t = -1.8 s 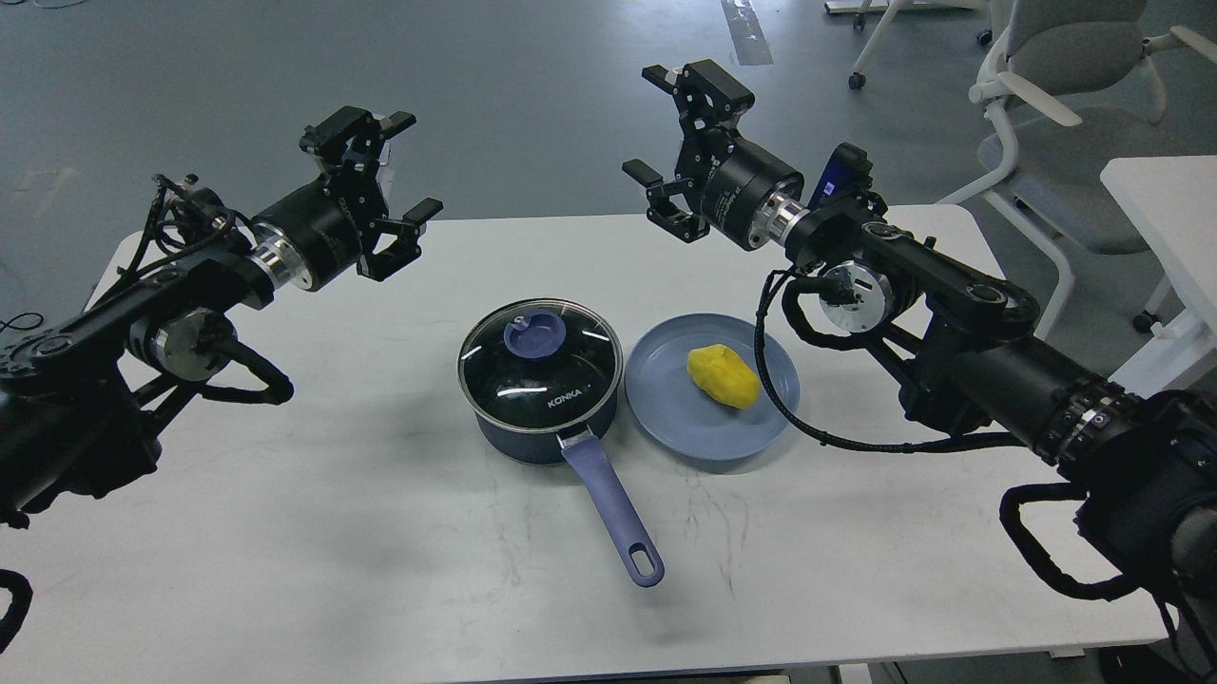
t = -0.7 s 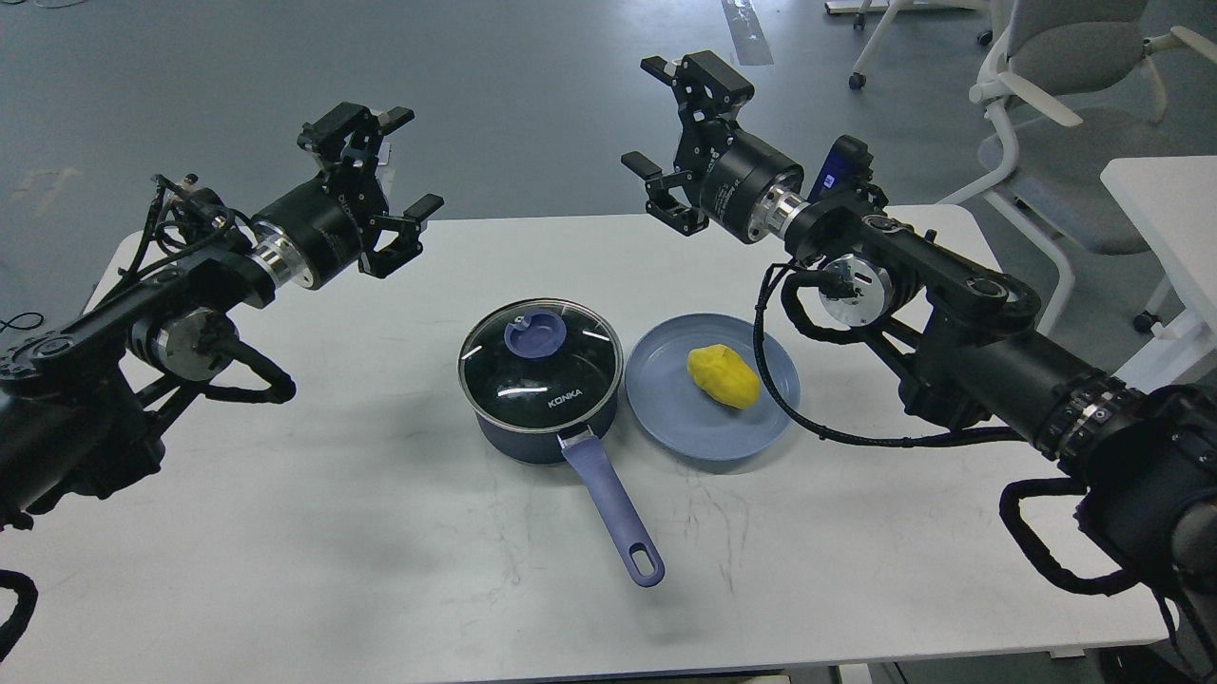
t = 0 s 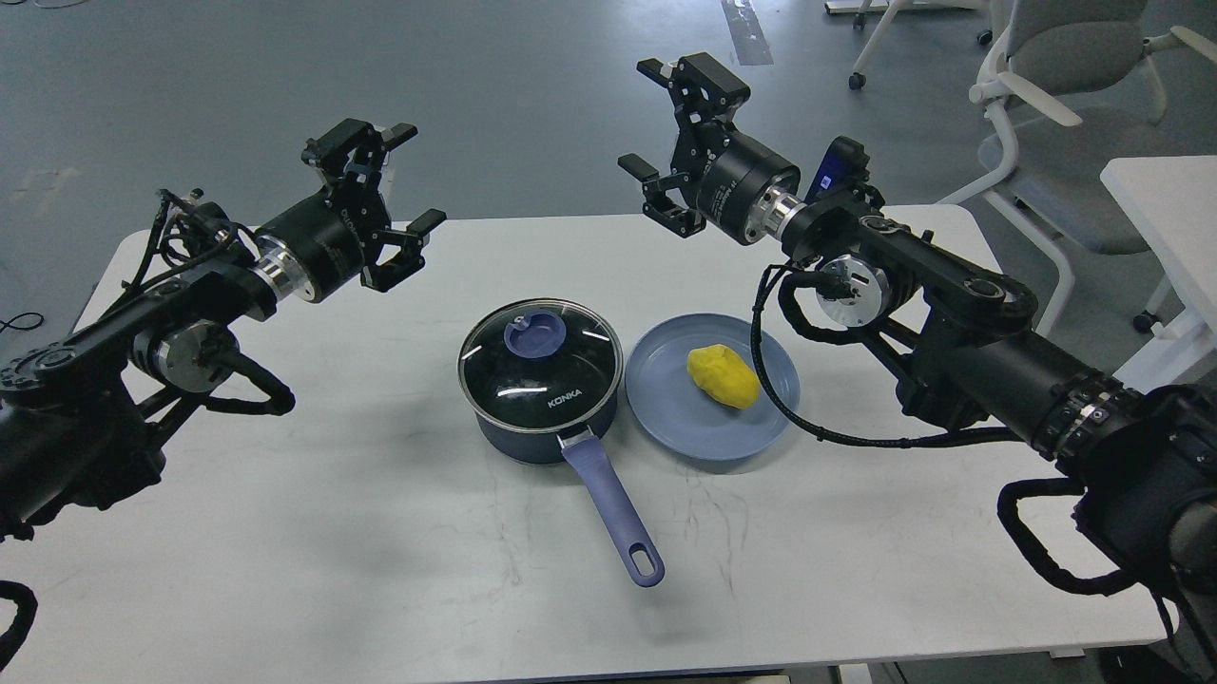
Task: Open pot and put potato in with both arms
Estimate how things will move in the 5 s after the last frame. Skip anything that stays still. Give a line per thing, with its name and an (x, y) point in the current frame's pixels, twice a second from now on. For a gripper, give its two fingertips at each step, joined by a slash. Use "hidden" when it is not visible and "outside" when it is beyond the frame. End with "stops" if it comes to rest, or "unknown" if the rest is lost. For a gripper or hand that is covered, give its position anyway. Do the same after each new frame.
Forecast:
glass lid with blue knob: (540, 363) (540, 363) (540, 363) (540, 363) (540, 363) (540, 363) (540, 363) (541, 363) (541, 359) (534, 339) (467, 317)
robot's left gripper: (396, 125)/(428, 202) (398, 124)/(428, 202) (463, 80)/(446, 129) (534, 233)/(482, 195) (537, 316)/(495, 253) (579, 323)/(537, 260) (579, 353)/(539, 290) (571, 361)/(538, 312) (556, 343)/(537, 317) (554, 319)/(537, 297) (465, 259)/(447, 238)
robot's right gripper: (644, 66)/(624, 154) (646, 55)/(626, 143) (680, 32)/(655, 122) (725, 25)/(697, 114) (790, 41)/(761, 126) (815, 71)/(786, 152) (821, 80)/(792, 160) (828, 79)/(799, 158) stops

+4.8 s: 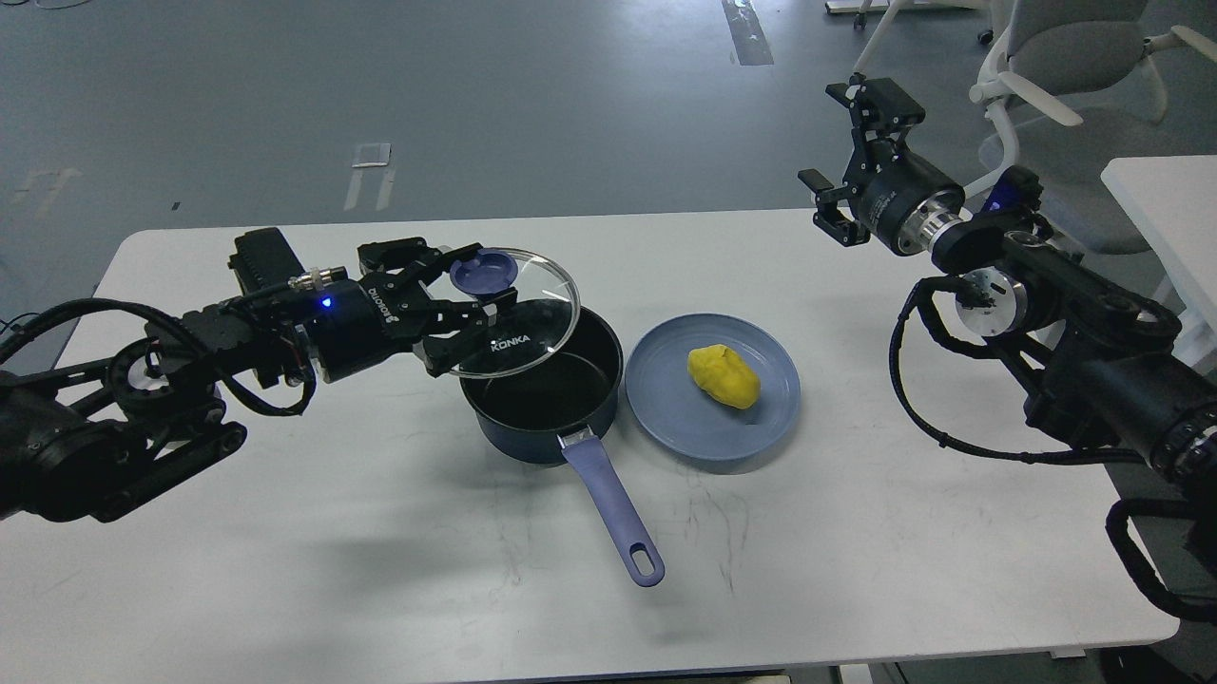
glass lid with blue knob: (500, 312) (410, 327) (326, 343) (330, 364) (334, 387) (341, 396) stops
robot's left gripper: (509, 280)/(491, 258) (392, 253)/(372, 236) (337, 308)/(314, 297) (344, 341)/(321, 330) (352, 373)/(294, 347) (351, 374)/(291, 348) (256, 201)/(195, 204) outside/(156, 59) outside/(290, 15) outside/(387, 56) outside/(377, 86)
robot's right gripper: (833, 90)/(805, 169) (830, 87)/(802, 166) (826, 96)/(799, 174) (829, 98)/(802, 176) (828, 94)/(801, 172) (835, 92)/(807, 170) (835, 87)/(807, 166) (824, 80)/(796, 160) (823, 60)/(796, 143) (803, 72)/(807, 146) (777, 223)/(830, 225)

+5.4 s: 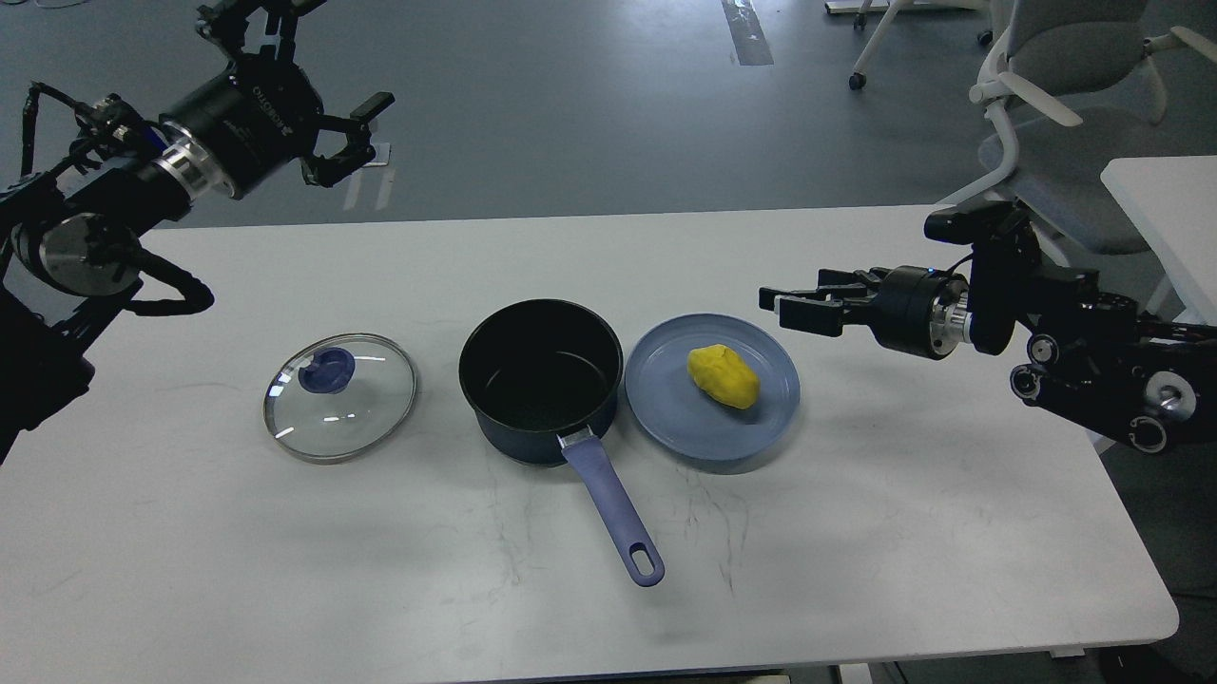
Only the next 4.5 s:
yellow potato: (723, 374) (723, 374) (723, 374) (710, 347) (678, 269) (524, 311) (532, 365) (536, 393) stops
robot's left gripper: outside/(373, 85) outside/(361, 92) (290, 12)/(350, 105) (292, 20)/(351, 112) (296, 23)/(353, 115) (293, 20)/(351, 112) (290, 15)/(350, 107) (318, 35)/(375, 124) (330, 98)/(384, 178) (336, 141)/(387, 216)
robot's right gripper: (763, 303)/(816, 287) (724, 337)/(778, 317) (699, 364)/(749, 342) (705, 372)/(721, 363) (664, 260)/(681, 248) (508, 320)/(539, 296) (503, 328)/(557, 289) (504, 190)/(561, 200) (666, 32)/(642, 119) (656, 77)/(631, 159)

